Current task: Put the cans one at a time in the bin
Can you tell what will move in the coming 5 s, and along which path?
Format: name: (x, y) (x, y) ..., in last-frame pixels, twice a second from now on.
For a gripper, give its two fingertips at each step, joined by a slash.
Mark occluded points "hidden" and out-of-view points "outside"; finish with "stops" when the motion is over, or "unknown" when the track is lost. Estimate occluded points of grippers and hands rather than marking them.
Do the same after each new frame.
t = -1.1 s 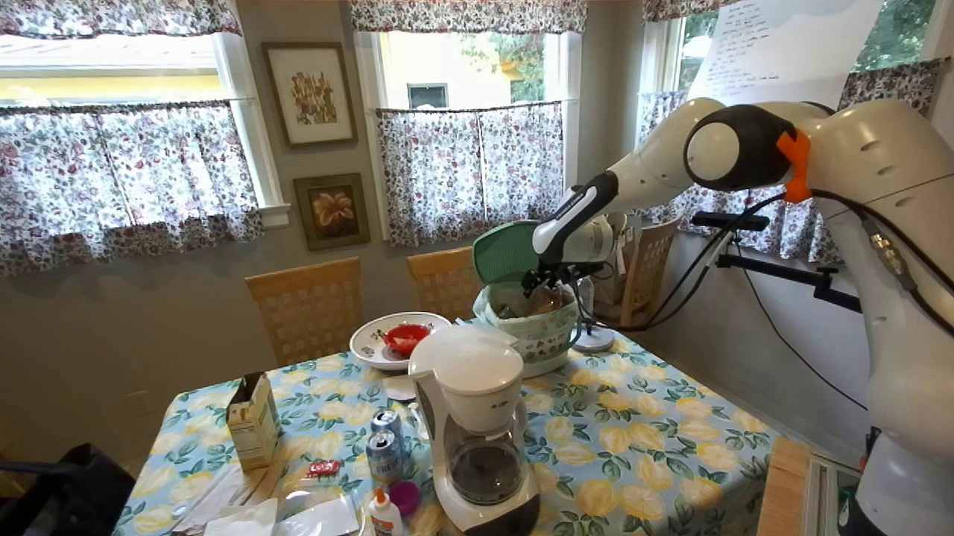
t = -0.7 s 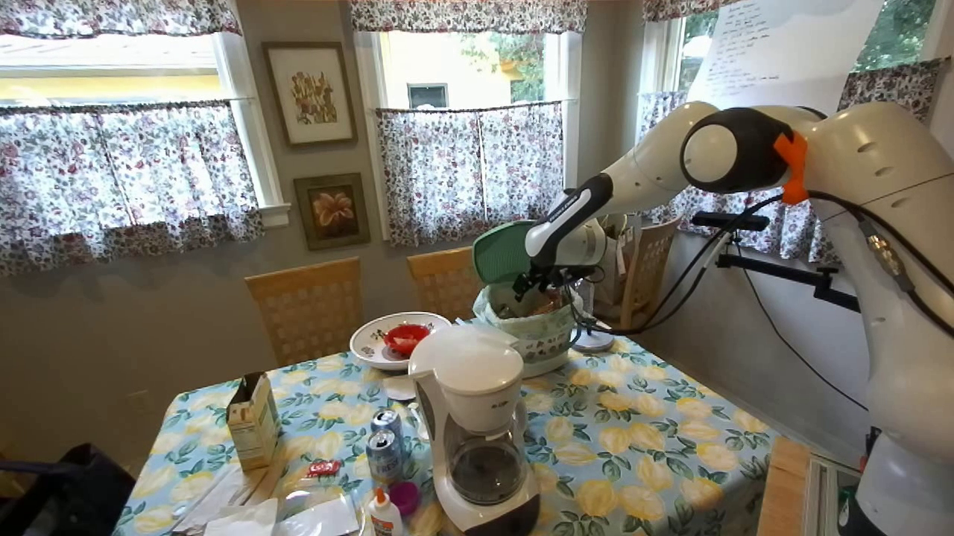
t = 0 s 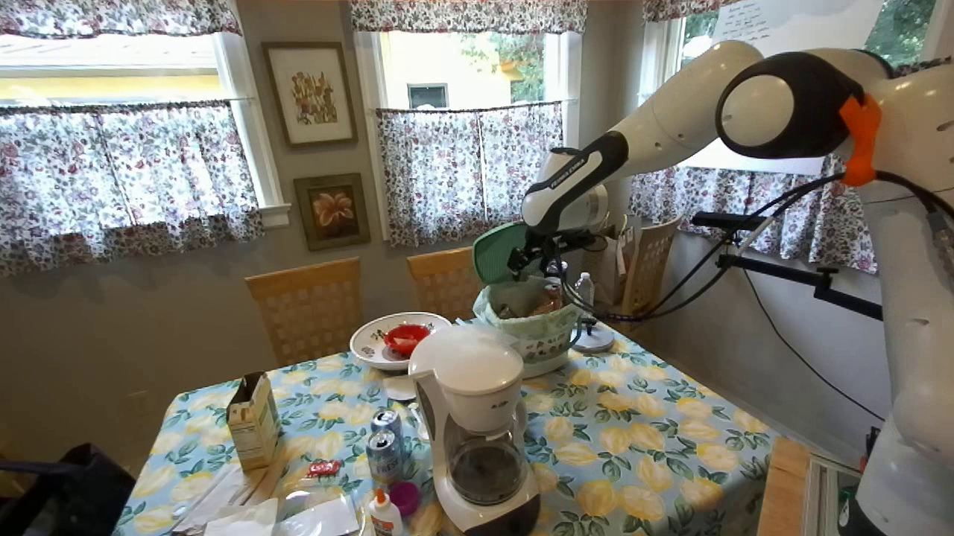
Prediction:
green bin lid: (514, 252) (514, 252) (514, 252) (514, 252) (514, 252) (514, 252) (514, 252) (514, 252) (517, 255) (523, 272) (528, 299)
gripper: (542, 271)/(517, 279) (560, 231)/(532, 242) (565, 209)/(537, 220) (565, 205)/(539, 217) (563, 199)/(537, 210) (554, 207)/(529, 215) (540, 211)/(516, 217) (542, 216)/(518, 222) (540, 222)/(518, 228) (545, 237)/(523, 243) (546, 254)/(526, 261)

